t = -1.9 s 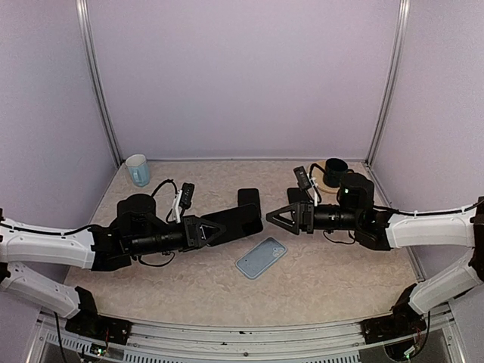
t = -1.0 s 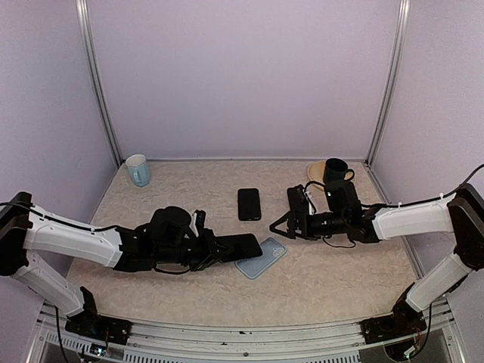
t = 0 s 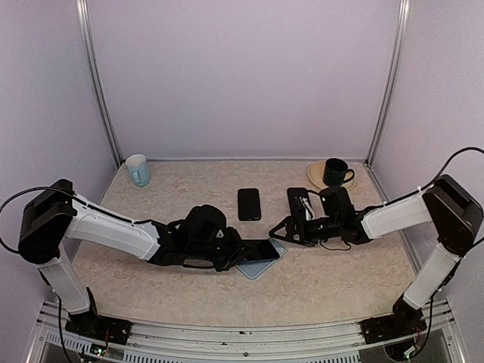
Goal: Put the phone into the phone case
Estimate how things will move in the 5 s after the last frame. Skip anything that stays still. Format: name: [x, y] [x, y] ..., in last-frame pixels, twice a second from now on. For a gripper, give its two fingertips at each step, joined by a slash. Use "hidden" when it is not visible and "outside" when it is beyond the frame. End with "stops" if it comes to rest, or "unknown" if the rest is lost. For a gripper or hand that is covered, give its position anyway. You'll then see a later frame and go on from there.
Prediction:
black phone: [253, 250] [254, 250] [253, 250] [253, 250] [252, 251] [252, 253] [253, 255] [253, 258] [254, 261] stops
light blue phone case: [261, 258] [261, 258] [261, 258] [258, 259] [254, 259] [252, 260] [253, 261] [253, 262] [254, 264] [254, 266] [254, 268]
robot's left gripper: [252, 252]/[253, 251] [253, 252]/[254, 251] [252, 252]/[254, 251] [253, 252]/[254, 250] [252, 253]/[253, 251] [249, 256]/[250, 254] [247, 259]/[248, 257] [248, 262]/[249, 261] [248, 264]/[249, 263] stops
robot's right gripper: [271, 233]/[287, 238] [270, 236]/[286, 240] [269, 238]/[284, 243] [266, 242]/[281, 247] [262, 246]/[277, 251] [260, 248]/[276, 253] [261, 251]/[276, 255] [269, 249]/[283, 254] [269, 250]/[283, 255] [261, 249]/[275, 254] [259, 250]/[274, 254]

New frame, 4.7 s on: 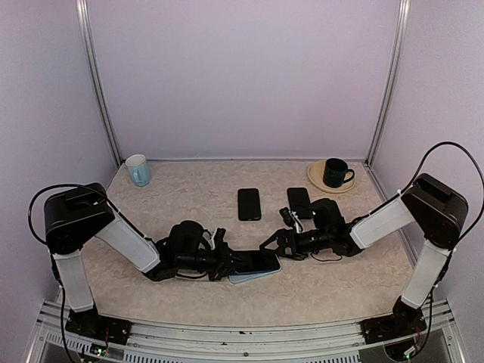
black phone: [253, 262] [253, 263] [254, 264] [256, 264] [253, 263] [254, 261] [261, 258] [265, 258] [267, 257] stops
light blue phone case: [254, 267] [254, 269] [255, 270] [256, 270] [254, 269] [254, 266] [262, 263] [266, 262] [267, 260] stops
robot's left gripper: [248, 265]/[249, 264] [246, 267]/[247, 265] [248, 267]/[249, 266] [249, 267]/[250, 266] [245, 267]/[246, 266] [246, 262]/[247, 261] [253, 262]/[254, 260] [258, 259]/[258, 258] [258, 260]/[258, 259] [256, 259]/[258, 257] [243, 251]/[250, 244]
robot's right gripper: [260, 249]/[275, 254] [259, 251]/[275, 256] [261, 254]/[277, 258] [262, 254]/[278, 258] [272, 244]/[287, 248] [275, 250]/[288, 255] [271, 251]/[278, 256] [269, 251]/[272, 256] [270, 256]/[271, 259] [270, 253]/[271, 256] [271, 252]/[272, 253]

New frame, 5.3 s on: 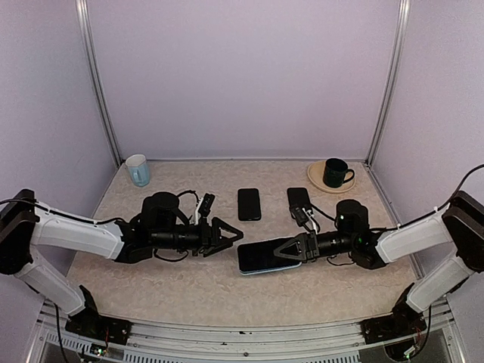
black phone: [269, 256] [283, 257] [294, 256] [297, 263] [293, 278] [292, 282] [294, 281] [294, 279] [296, 266] [294, 255] [294, 256]
light blue phone case: [269, 256] [283, 258] [294, 257] [297, 263] [293, 278] [292, 282] [294, 281] [294, 279] [296, 266] [294, 255] [294, 256]
robot's left gripper: [232, 242]/[242, 234] [214, 227]/[229, 220] [218, 228]/[232, 226] [228, 231]/[242, 233] [249, 248]/[262, 257] [263, 268]/[272, 281] [268, 276]/[270, 280] [267, 274]/[271, 279] [263, 267]/[271, 276] [268, 267]/[272, 272] [269, 271]/[269, 272]
robot's right gripper: [274, 253]/[275, 254] [288, 254]/[289, 253] [302, 253]/[302, 252] [304, 262]/[304, 261] [300, 277]/[300, 275] [299, 280]/[299, 278] [302, 278]/[301, 276] [301, 277]/[301, 275] [304, 264]/[304, 262] [303, 254]/[302, 252] [302, 254]/[302, 253]

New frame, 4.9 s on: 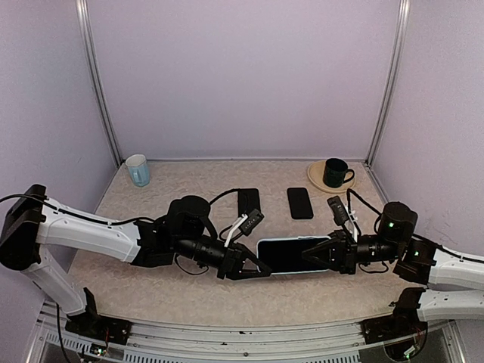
black phone: [294, 255] [295, 257] [293, 260] [291, 263] [288, 269] [286, 271] [285, 270] [284, 270] stops
light blue phone case: [294, 255] [295, 257] [293, 260] [291, 263] [288, 269] [286, 271] [285, 270] [284, 270] stops
robot's left gripper: [269, 271]/[269, 272] [259, 261]/[267, 269] [254, 251]/[262, 259] [259, 261]/[261, 263] [238, 223]/[258, 249] [249, 236]/[268, 278] [275, 252]/[287, 296] [292, 256]/[301, 298] [290, 249]/[299, 291] stops
robot's right gripper: [302, 254]/[302, 252] [302, 257]/[302, 255] [300, 259]/[300, 257] [298, 262]/[298, 260] [294, 266]/[294, 265] [292, 268]/[292, 267] [290, 268]/[291, 267] [289, 266]/[289, 266] [287, 269]/[288, 268] stops

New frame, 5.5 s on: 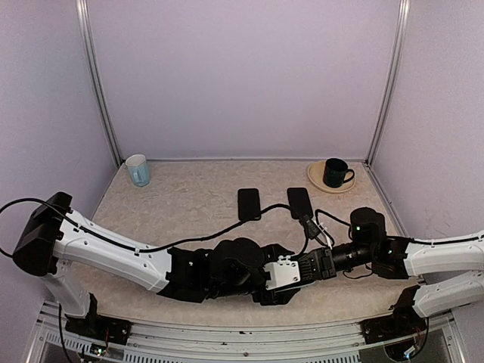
black phone: [281, 273] [281, 273] [283, 271] [283, 271] [279, 269] [266, 260] [233, 229] [197, 198] [191, 203] [187, 207] [187, 207]
light blue phone case: [281, 273] [281, 273] [283, 271] [283, 271] [279, 269] [266, 261] [233, 230] [197, 199] [191, 204] [187, 207] [187, 208]
robot's left gripper: [292, 256]/[298, 289] [286, 250]/[294, 290] [271, 249]/[281, 290] [271, 255]/[278, 287] [267, 255]/[275, 286] [253, 255]/[264, 282] [226, 231]/[245, 250] [183, 206]/[205, 209] [180, 203]/[202, 201] [176, 212]/[197, 210] [176, 214]/[196, 213]
robot's right gripper: [286, 272]/[286, 272] [287, 272]/[287, 271] [287, 268]/[287, 268] [287, 268]/[287, 267] [285, 265]/[285, 264] [293, 248]/[299, 246] [303, 237]/[318, 239] [310, 237]/[326, 239] stops

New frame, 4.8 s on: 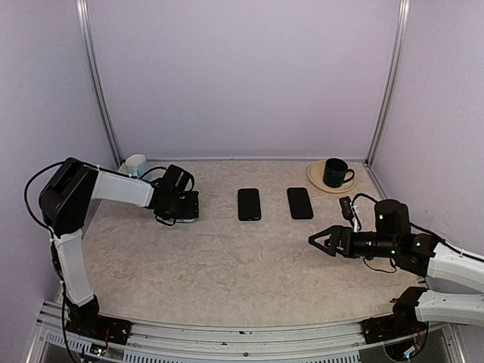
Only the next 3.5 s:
robot's left gripper: [176, 213]/[196, 211] [176, 213]/[197, 212] [176, 213]/[197, 212] [173, 213]/[199, 211] [173, 191]/[202, 188] [141, 185]/[171, 181] [116, 187]/[143, 183] [113, 188]/[140, 184]
robot's right gripper: [310, 239]/[326, 243] [310, 239]/[325, 243] [310, 240]/[325, 243] [310, 240]/[325, 243] [310, 242]/[328, 245] [333, 217]/[357, 218] [358, 201]/[381, 204] [365, 195]/[389, 192]

